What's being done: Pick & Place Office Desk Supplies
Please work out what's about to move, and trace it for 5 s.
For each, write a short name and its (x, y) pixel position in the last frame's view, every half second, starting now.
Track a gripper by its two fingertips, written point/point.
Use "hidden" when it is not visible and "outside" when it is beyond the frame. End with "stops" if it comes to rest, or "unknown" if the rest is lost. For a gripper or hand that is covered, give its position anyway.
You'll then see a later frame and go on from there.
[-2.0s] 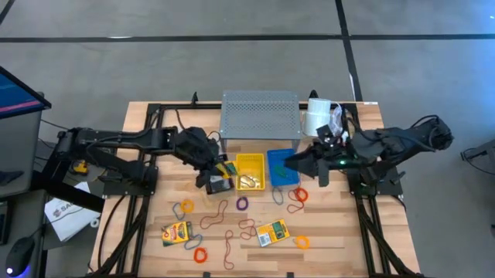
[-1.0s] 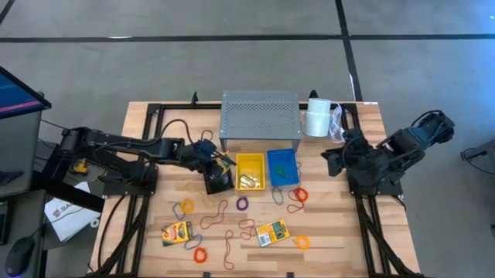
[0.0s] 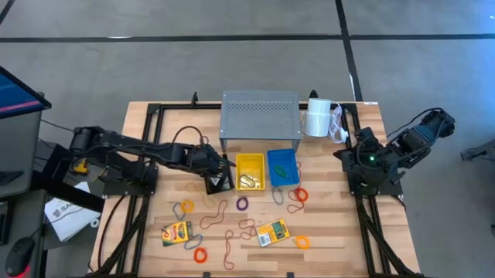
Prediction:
robot's left gripper: (218, 172)/(219, 172) (216, 172)/(217, 173) (216, 173)/(218, 173) (215, 174)/(219, 175) (214, 172)/(220, 172) (213, 165)/(221, 168) (210, 156)/(217, 159) (198, 193)/(197, 201) (195, 188)/(192, 197) stops
robot's right gripper: (333, 154)/(336, 152) (332, 154)/(335, 153) (330, 155)/(334, 154) (329, 156)/(333, 154) (328, 157)/(331, 155) (327, 158)/(330, 156) (327, 158)/(330, 156) (326, 158)/(329, 156) (323, 161)/(325, 159) (321, 168)/(323, 166) (321, 168)/(323, 166)

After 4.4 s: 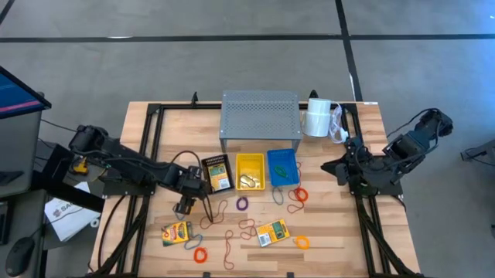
yellow rubber band: (200, 194) (200, 194) (200, 194) (200, 194) (200, 194) (198, 191) (196, 186) (210, 184) (223, 181) (239, 177) (250, 175)
robot's left gripper: (198, 189)/(196, 199) (197, 189)/(194, 199) (197, 188)/(195, 197) (197, 191)/(197, 193) (195, 192)/(195, 192) (198, 189)/(198, 189) (196, 193)/(196, 193) (201, 194)/(201, 194) (221, 183)/(221, 183) (243, 169)/(243, 169) (248, 168)/(248, 168)

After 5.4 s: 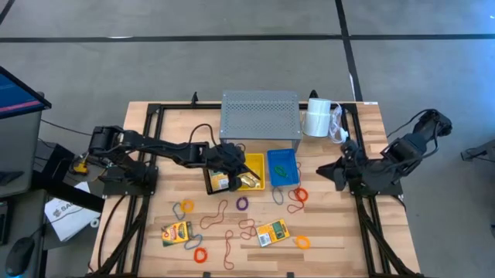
robot's left gripper: (249, 171)/(249, 171) (248, 170)/(248, 170) (249, 169)/(250, 171) (249, 169)/(251, 176) (249, 163)/(251, 172) (236, 161)/(235, 171) (223, 163)/(222, 172) (215, 160)/(214, 169) (209, 153)/(207, 162) stops
robot's right gripper: (316, 171)/(318, 169) (315, 173)/(317, 170) (315, 173)/(317, 170) (315, 173)/(317, 170) (316, 176)/(319, 173) (309, 188)/(311, 183) (302, 199)/(305, 188) (303, 200)/(307, 191) (306, 192)/(312, 186) (303, 195)/(309, 189) (305, 193)/(308, 190)

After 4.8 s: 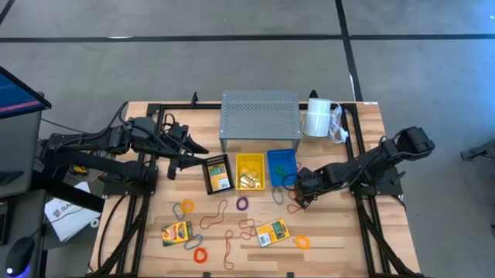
red hair tie: (301, 195) hidden hidden hidden hidden (295, 169) (290, 166) (286, 165) stops
robot's right gripper: (303, 195)/(309, 189) (305, 193)/(305, 192) (313, 192)/(313, 191) (326, 186)/(326, 186) (316, 181)/(316, 181) (302, 174)/(302, 174) (294, 162)/(294, 162) (288, 164)/(288, 164) (286, 165)/(287, 164) (284, 165)/(291, 163) (292, 178)/(295, 175)

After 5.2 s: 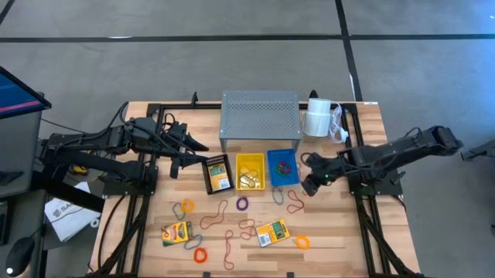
red rubber band: (302, 179) (302, 179) hidden hidden hidden hidden hidden (306, 189) (285, 183) (262, 177) (250, 173)
robot's left gripper: (209, 150)/(209, 158) (209, 150)/(209, 159) (209, 150)/(209, 159) (209, 150)/(208, 159) (209, 152)/(208, 160) (208, 152)/(208, 160) (208, 152)/(208, 160) (210, 151)/(209, 160) (227, 156)/(227, 165) (222, 153)/(222, 162) (215, 150)/(214, 159)
robot's right gripper: (302, 184)/(305, 181) (305, 190)/(310, 186) (303, 189)/(307, 185) (301, 185)/(305, 181) (302, 185)/(306, 181) (303, 185)/(303, 184) (305, 188)/(305, 188) (308, 191)/(308, 191) (283, 175)/(283, 175) (256, 172)/(256, 172) (251, 174)/(251, 174)

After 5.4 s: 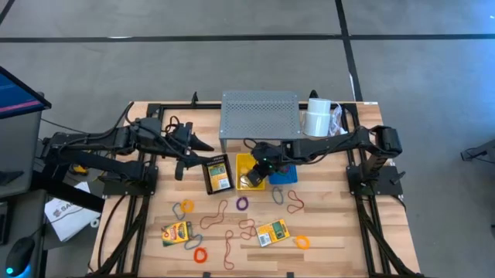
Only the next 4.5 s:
robot's right gripper: (252, 174)/(252, 174) (251, 174)/(253, 173) (249, 178)/(254, 174) (257, 173)/(260, 169) (250, 172)/(251, 163) (251, 174)/(249, 162) (248, 167)/(249, 156) (281, 172)/(287, 165) (306, 214)/(308, 207) (299, 239)/(302, 232)

